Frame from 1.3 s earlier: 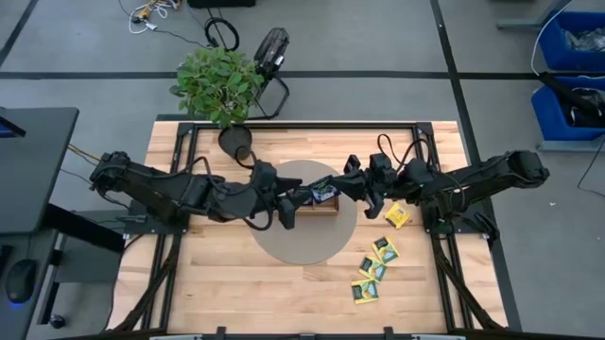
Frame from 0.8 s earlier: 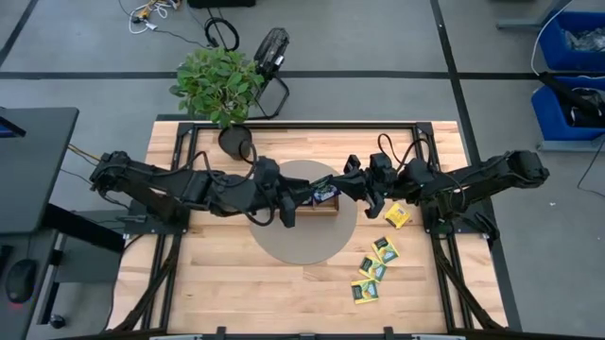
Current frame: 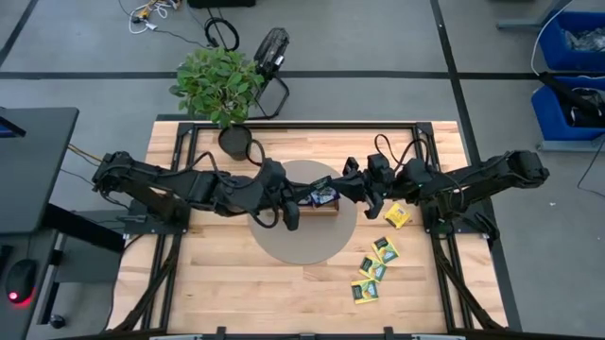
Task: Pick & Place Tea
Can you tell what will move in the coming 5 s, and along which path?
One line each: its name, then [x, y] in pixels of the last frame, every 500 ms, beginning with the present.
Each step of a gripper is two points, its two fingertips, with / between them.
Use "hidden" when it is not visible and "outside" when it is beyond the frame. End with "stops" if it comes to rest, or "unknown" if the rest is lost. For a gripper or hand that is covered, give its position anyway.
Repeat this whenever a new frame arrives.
dark purple tea bag: [322, 191] [317, 197] [311, 203] [306, 209] [304, 209] [301, 196] stops
robot's left gripper: [314, 188]/[314, 188] [300, 200]/[300, 200] [300, 208]/[300, 208] [304, 207]/[304, 207] [294, 207]/[294, 207] [294, 188]/[294, 188] [300, 192]/[300, 192] [298, 186]/[298, 186] [300, 189]/[300, 189] stops
robot's right gripper: [328, 184]/[328, 183] [329, 196]/[325, 191] [339, 196]/[336, 190] [340, 199]/[339, 193] [332, 199]/[333, 194] [328, 190]/[330, 186] [325, 188]/[326, 187] stops

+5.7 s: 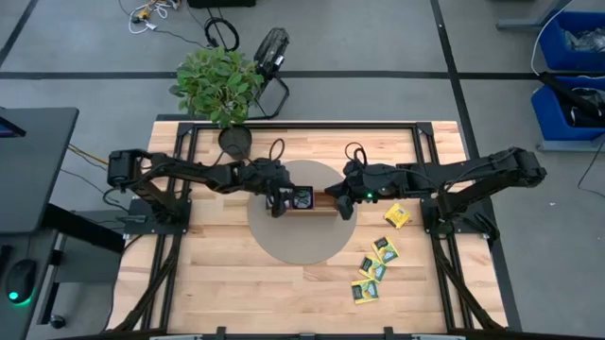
dark purple tea bag: hidden hidden [368, 190] [368, 190] [368, 190] [368, 189] [370, 187] [361, 173] [339, 171] [329, 179] [329, 191]
robot's left gripper: [298, 189]/[299, 196] [283, 181]/[285, 189] [277, 202]/[278, 209] [277, 203]/[278, 210] [276, 202]/[277, 209] [276, 199]/[277, 206] [276, 198]/[277, 205] [276, 197]/[278, 204] [280, 196]/[280, 204] [279, 190]/[276, 201] [293, 178]/[290, 186]
robot's right gripper: [325, 190]/[325, 190] [358, 191]/[359, 191] [372, 192]/[382, 189] [374, 189]/[384, 188] [372, 186]/[381, 183] [373, 190]/[381, 188] [378, 186]/[379, 185] [370, 170]/[370, 170] [338, 161]/[338, 161] [329, 176]/[329, 176] [322, 186]/[322, 186]

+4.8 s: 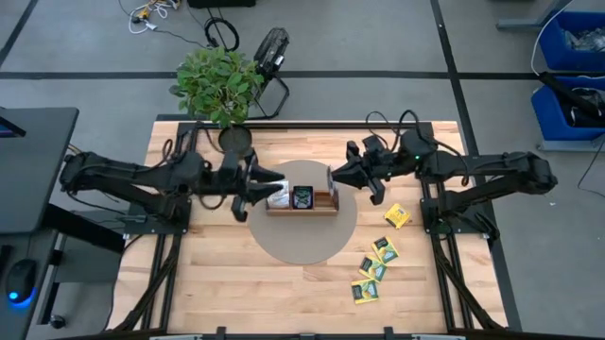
dark purple tea bag: [331, 182] [327, 203] [323, 205] [324, 208] stops
robot's left gripper: [284, 178]/[283, 187] [298, 178]/[293, 186] [316, 186]/[310, 193] [321, 182]/[315, 189] [321, 190]/[314, 197] [322, 192]/[316, 198] [321, 194]/[314, 201] [324, 188]/[318, 195] [323, 194]/[316, 201] [325, 189]/[317, 197] [323, 195]/[317, 202]
robot's right gripper: [328, 177]/[328, 177] [321, 195]/[321, 195] [318, 196]/[318, 196] [320, 202]/[320, 202] [319, 203]/[319, 203] [319, 203]/[319, 203] [319, 202]/[319, 202] [319, 201]/[319, 201] [319, 201]/[319, 201] [319, 201]/[319, 201] [314, 203]/[314, 203]

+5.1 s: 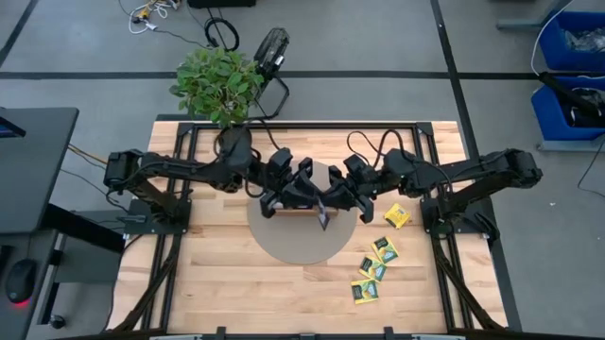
dark purple tea bag: [322, 212] [323, 212] [325, 210] [317, 202] [307, 197] [304, 197] [301, 197] [300, 199] [302, 201] stops
robot's left gripper: [324, 196]/[318, 202] [321, 196]/[316, 202] [319, 196]/[319, 196] [317, 190]/[316, 190] [303, 180]/[303, 180] [299, 181]/[299, 181] [308, 187]/[308, 187] [311, 193]/[311, 193] stops
robot's right gripper: [314, 202]/[314, 202] [314, 202]/[314, 202] [314, 202]/[314, 202] [322, 204]/[320, 200] [332, 201]/[331, 200] [333, 201]/[333, 201] [342, 206]/[342, 206] stops

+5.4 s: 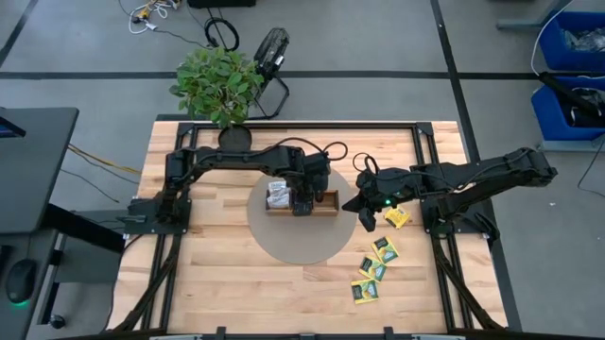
yellow tea bag: [397, 216] [397, 216] [397, 216] [397, 216] [397, 216] hidden hidden hidden hidden [362, 224] [347, 242]
robot's left gripper: [311, 196]/[311, 200] [307, 188]/[307, 195] [304, 197]/[305, 204] [295, 228]/[295, 237] [283, 240]/[283, 249] [293, 228]/[295, 237] [300, 223]/[302, 231] [300, 222]/[302, 231] [299, 222]/[301, 230] [305, 220]/[306, 229] [320, 225]/[318, 234]
robot's right gripper: [343, 208]/[343, 208] [346, 210]/[346, 210] [380, 212]/[381, 212] [385, 213]/[399, 208] [388, 222]/[401, 216] [391, 229]/[403, 224] [392, 230]/[401, 225] [393, 227]/[394, 227] [383, 221]/[383, 221] [365, 236]/[365, 236] [356, 253]/[356, 253]

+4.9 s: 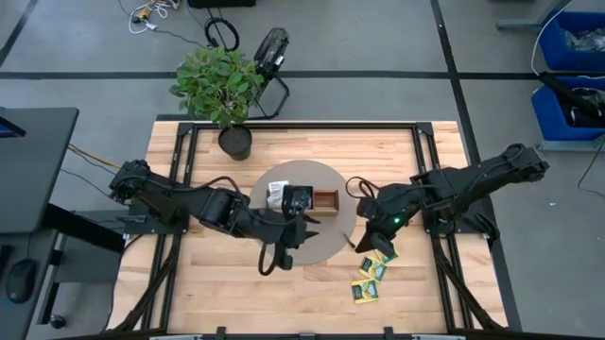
yellow tea bag: [349, 242] [341, 242] [338, 243] [338, 244] [338, 244] [335, 245] [328, 228] [326, 224] [334, 228] [328, 220] [326, 216]
robot's left gripper: [320, 222]/[318, 231] [328, 227]/[325, 237] [334, 225]/[331, 234] [339, 228]/[336, 236] [339, 229]/[336, 237] [337, 236]/[336, 238] [335, 221]/[335, 221] [329, 220]/[329, 220] [336, 223]/[336, 223] [327, 213]/[327, 213] [322, 209]/[322, 209]
robot's right gripper: [357, 252]/[357, 252] [350, 254]/[350, 254] [349, 254]/[349, 254] [348, 254]/[348, 254] [348, 254]/[348, 254] [348, 253]/[348, 253] [352, 252]/[352, 248] [350, 232]/[350, 226] [351, 228]/[352, 222] [344, 218]/[345, 211] [330, 207]/[331, 199]

